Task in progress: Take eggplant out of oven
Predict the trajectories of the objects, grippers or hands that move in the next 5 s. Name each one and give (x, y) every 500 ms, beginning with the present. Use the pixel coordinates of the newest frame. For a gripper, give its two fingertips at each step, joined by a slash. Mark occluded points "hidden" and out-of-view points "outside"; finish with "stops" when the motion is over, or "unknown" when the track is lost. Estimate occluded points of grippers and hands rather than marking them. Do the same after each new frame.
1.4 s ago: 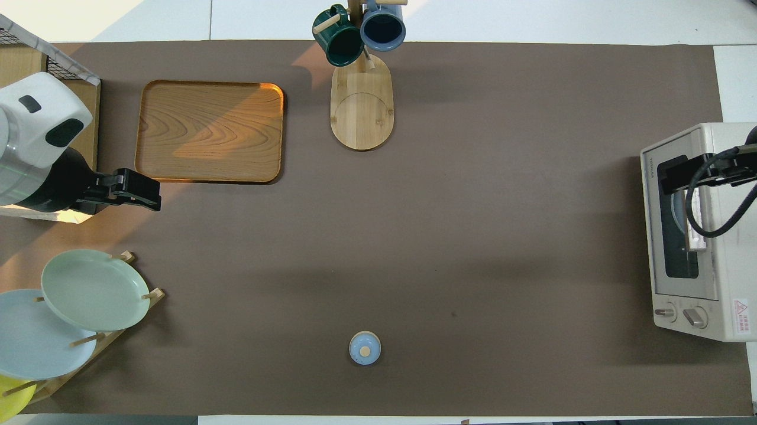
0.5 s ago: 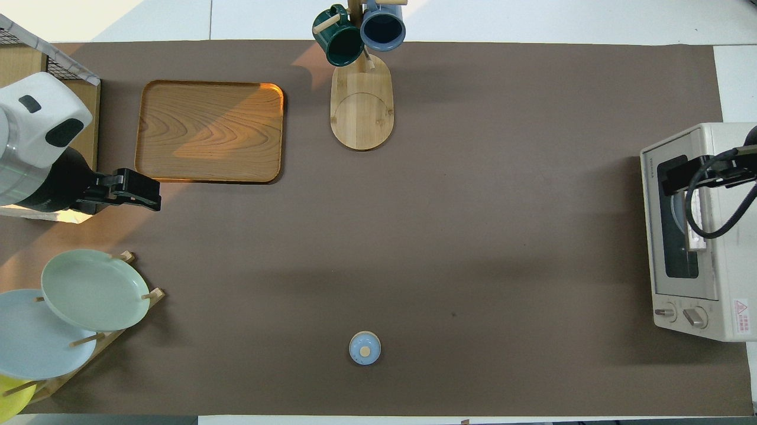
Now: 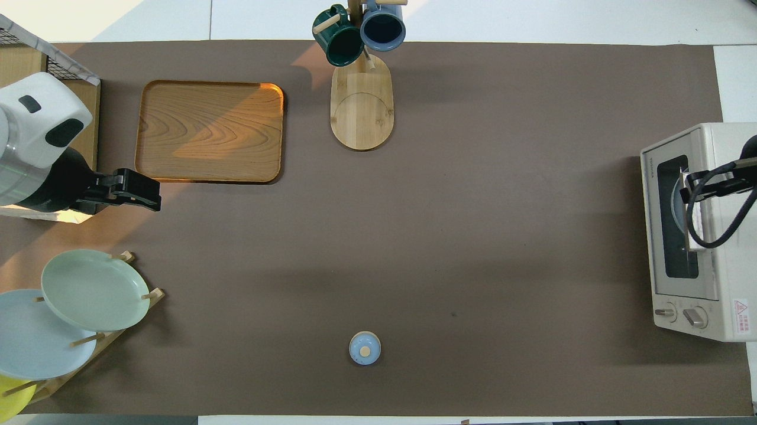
toaster oven door: (681, 215) (681, 215) (681, 215) (678, 215) (658, 216) (640, 218) (621, 220) (615, 221) stops
light blue plate: (705, 208) (705, 208) (705, 208) (705, 208) (705, 208) hidden hidden (686, 205) (673, 204) (659, 203) (654, 204)
robot's right gripper: (695, 194)/(686, 196) (706, 208)/(706, 209) (705, 213)/(704, 214) (702, 214)/(701, 214) (654, 215)/(654, 215) (616, 216)/(615, 216) (580, 219)/(580, 219) (568, 225)/(567, 225) (578, 223)/(571, 224) (644, 221)/(602, 227) (623, 230)/(606, 233)

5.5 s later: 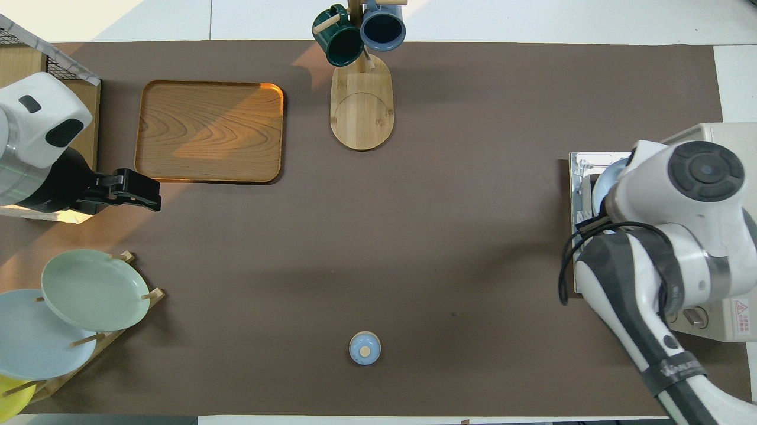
toaster oven door: (613, 222) (613, 222) (613, 222) (613, 222) (613, 222) (613, 222) (613, 222) (618, 221) (652, 217) (679, 215) (681, 215)
light blue plate: (636, 201) (500, 209) (383, 218) (360, 224) stops
dark purple eggplant: hidden (506, 205) (404, 220) hidden hidden (375, 223) (375, 223) (375, 223) (375, 223) (371, 221) (341, 196)
robot's left gripper: (151, 199)/(89, 203) (151, 199)/(89, 203) (147, 198)/(84, 203) (140, 196)/(78, 202) (135, 186)/(73, 193) (214, 169)/(159, 181) (346, 176)/(301, 182) (387, 201)/(346, 202) (382, 205)/(345, 205) (375, 207)/(354, 207) (362, 190)/(345, 191)
robot's right gripper: (600, 223)/(599, 224) (449, 228)/(447, 229) (330, 232)/(329, 232) (319, 223)/(311, 224) (403, 193)/(402, 193) (518, 216)/(518, 216) (554, 228)/(554, 228) (568, 227)/(568, 227) (633, 214)/(632, 214) (688, 219)/(688, 219) (704, 203)/(669, 214)

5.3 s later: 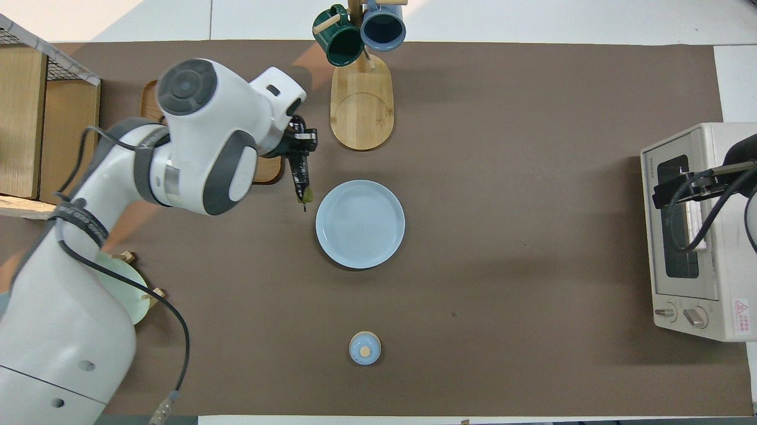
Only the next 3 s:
dark purple eggplant: (299, 161) (219, 132) stops
robot's left gripper: (306, 147)/(288, 149) (216, 116)/(200, 118) (214, 116)/(198, 117) (219, 112)/(179, 114) (175, 108)/(126, 111) (119, 158)/(59, 163) (120, 197)/(59, 201)
robot's right gripper: (719, 190)/(659, 201) (696, 183)/(634, 191) (718, 190)/(655, 194) stops

